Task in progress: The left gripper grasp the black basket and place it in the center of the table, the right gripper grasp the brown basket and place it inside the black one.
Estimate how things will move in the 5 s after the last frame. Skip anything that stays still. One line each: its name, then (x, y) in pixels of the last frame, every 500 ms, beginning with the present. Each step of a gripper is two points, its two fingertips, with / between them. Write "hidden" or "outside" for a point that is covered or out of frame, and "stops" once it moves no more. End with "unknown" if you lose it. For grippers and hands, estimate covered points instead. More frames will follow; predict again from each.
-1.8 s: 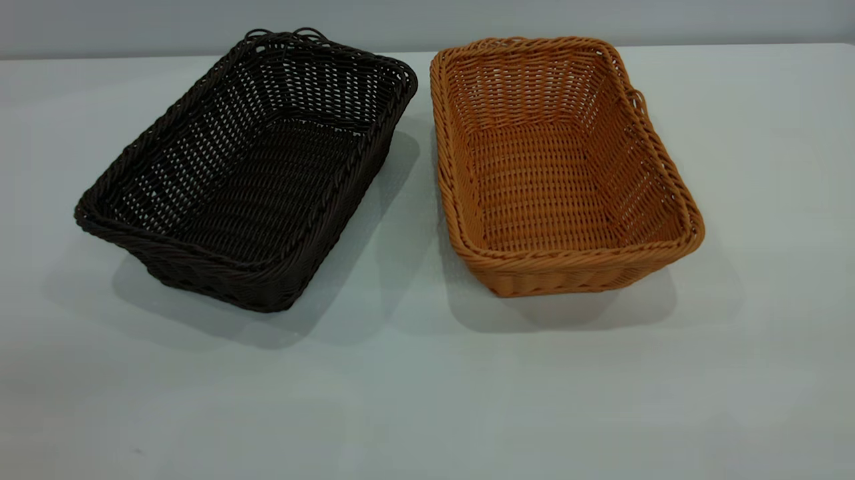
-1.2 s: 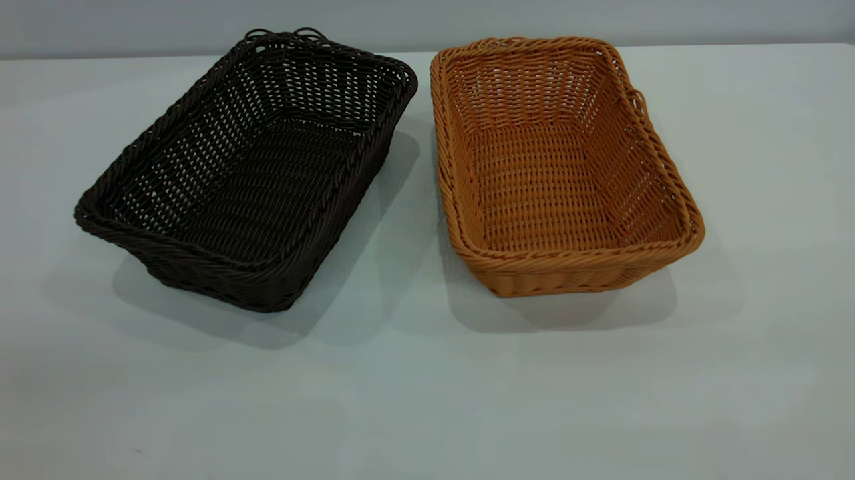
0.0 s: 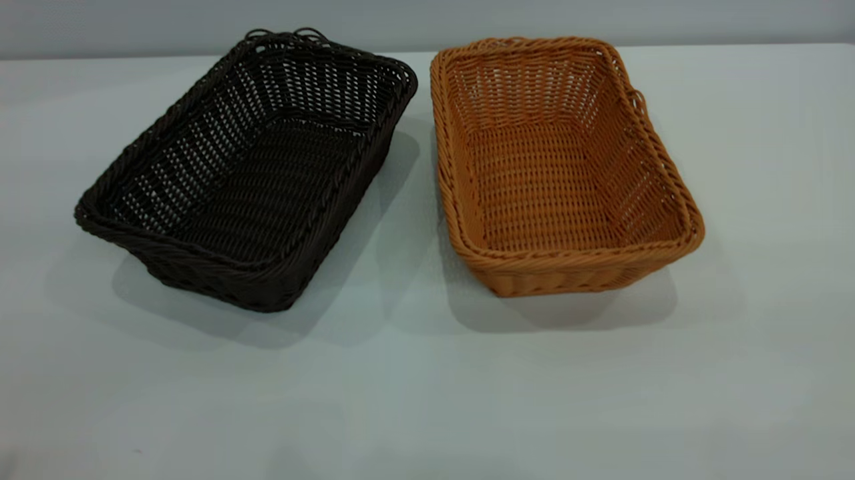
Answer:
black wicker basket: (248, 171) (248, 171) (248, 171) (248, 171) (243, 151) (235, 126) (228, 102) (215, 96) (242, 109) (305, 140) (396, 214)
brown wicker basket: (560, 167) (560, 167) (560, 167) (560, 167) (560, 167) (561, 167) (562, 167) (548, 152) (614, 90) (733, 5) (742, 10)
robot's left gripper: outside outside outside (144, 103)/(191, 116) (191, 156)/(209, 162) (175, 67)/(182, 70) (172, 38)/(178, 41) (167, 36)/(173, 40) (149, 30)/(155, 33) (300, 64)/(302, 69) (421, 149)/(419, 156)
robot's right gripper: outside outside outside outside outside (652, 160)/(723, 203) (572, 230)/(622, 285) (579, 260)/(600, 296) (685, 182)/(690, 190) (812, 66)/(817, 76) (835, 65)/(840, 73)

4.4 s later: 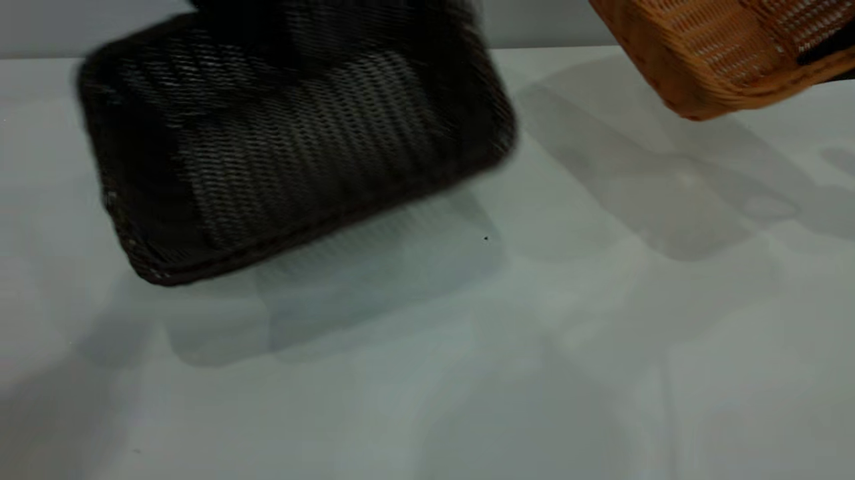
black wicker basket: (294, 131) (385, 205) (422, 245) (427, 252) (422, 254) (416, 256) (409, 258) (387, 256) (382, 256) (381, 258) (406, 241)
brown wicker basket: (732, 4) (741, 10) (743, 11) (762, 2) (684, 53) (580, 118) (476, 184) (429, 170) (410, 183) (392, 209) (409, 201)
robot's left gripper: (274, 55)/(276, 61) (412, 145)/(411, 151) (425, 148)/(421, 166) (390, 52)/(403, 92) outside/(200, 2) outside/(161, 2) outside/(162, 5) outside/(162, 5) outside/(163, 6) (131, 5)/(165, 15) (131, 6)/(165, 16)
robot's right gripper: (800, 65)/(804, 74) (835, 65)/(840, 73) (833, 64)/(838, 73) outside (792, 82)/(800, 88) (670, 153)/(680, 155) (621, 163)/(630, 164) (585, 139)/(594, 141) (534, 125)/(544, 126) (527, 158)/(536, 158) (547, 183)/(556, 183)

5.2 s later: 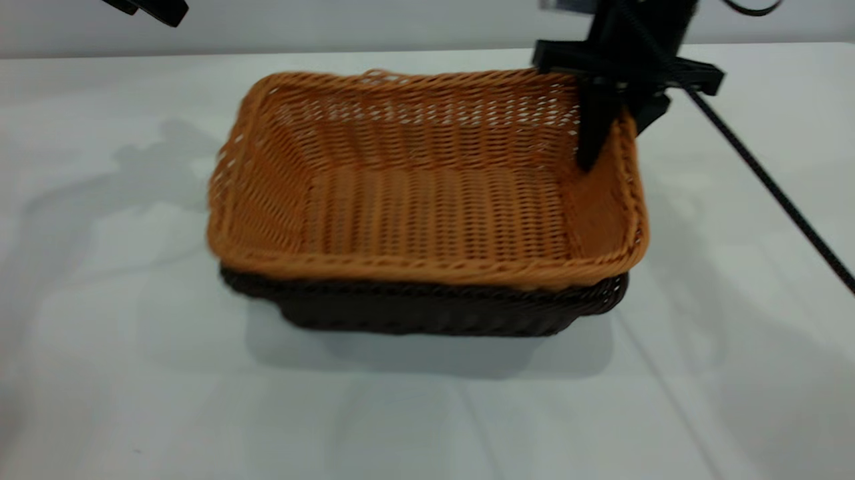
black wicker basket: (427, 225) (462, 214) (481, 209) stops
brown wicker basket: (430, 185) (467, 172) (486, 172) stops
robot's left gripper: (131, 6)/(165, 16) (131, 6)/(165, 16) outside outside outside outside outside outside outside outside outside
robot's right gripper: (583, 173)/(592, 174) (583, 162)/(624, 167) (614, 14)/(679, 14) outside outside outside outside outside outside outside outside

